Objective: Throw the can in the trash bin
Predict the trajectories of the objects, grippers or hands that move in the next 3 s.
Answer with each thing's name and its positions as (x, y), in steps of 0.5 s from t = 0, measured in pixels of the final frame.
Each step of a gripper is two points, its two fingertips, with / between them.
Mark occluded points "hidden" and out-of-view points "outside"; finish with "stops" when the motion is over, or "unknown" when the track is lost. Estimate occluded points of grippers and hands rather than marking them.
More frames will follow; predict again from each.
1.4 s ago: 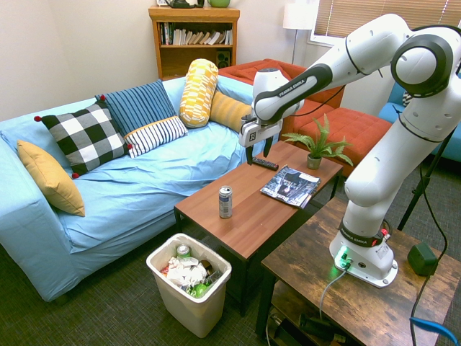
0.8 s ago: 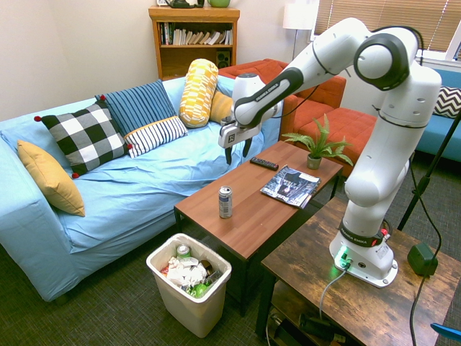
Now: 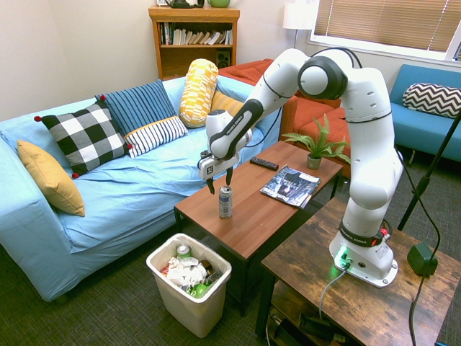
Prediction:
silver soda can: (225, 203) (225, 203) (225, 203) (221, 198) (203, 195) (186, 215) (184, 231)
robot gripper: (213, 194)/(228, 185) (216, 199)/(231, 190) (218, 200)/(231, 192) (216, 195)/(227, 188) (198, 194)/(209, 186) (180, 214)/(190, 206) (179, 231)/(188, 222)

